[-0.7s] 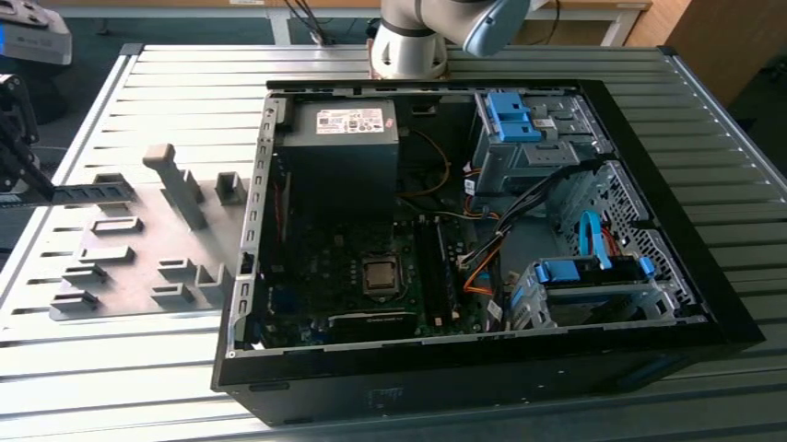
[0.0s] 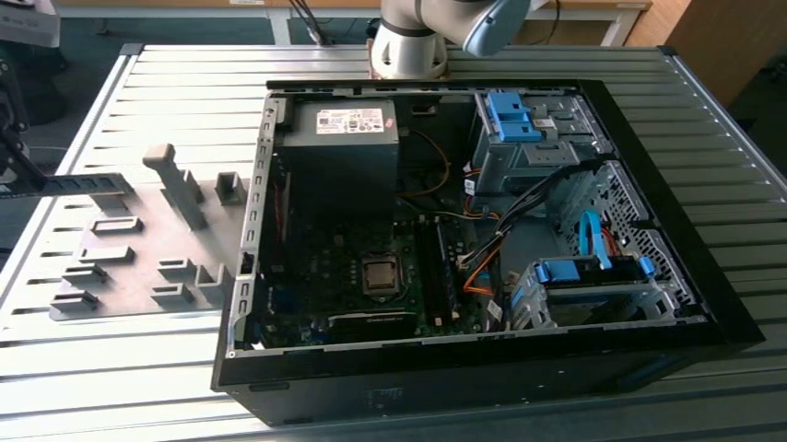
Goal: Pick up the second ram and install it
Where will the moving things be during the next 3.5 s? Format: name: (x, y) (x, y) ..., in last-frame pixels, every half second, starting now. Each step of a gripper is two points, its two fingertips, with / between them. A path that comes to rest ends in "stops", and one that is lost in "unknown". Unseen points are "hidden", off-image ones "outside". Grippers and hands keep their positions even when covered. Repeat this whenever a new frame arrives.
RAM stick: (44, 187) (33, 178) (23, 170) (16, 161) (7, 153) (7, 152) (11, 152) (16, 152)
gripper: (32, 201)/(30, 205) (25, 194)/(23, 198) (17, 187)/(15, 191) (8, 179)/(6, 183) outside outside outside (5, 169)/(3, 173)

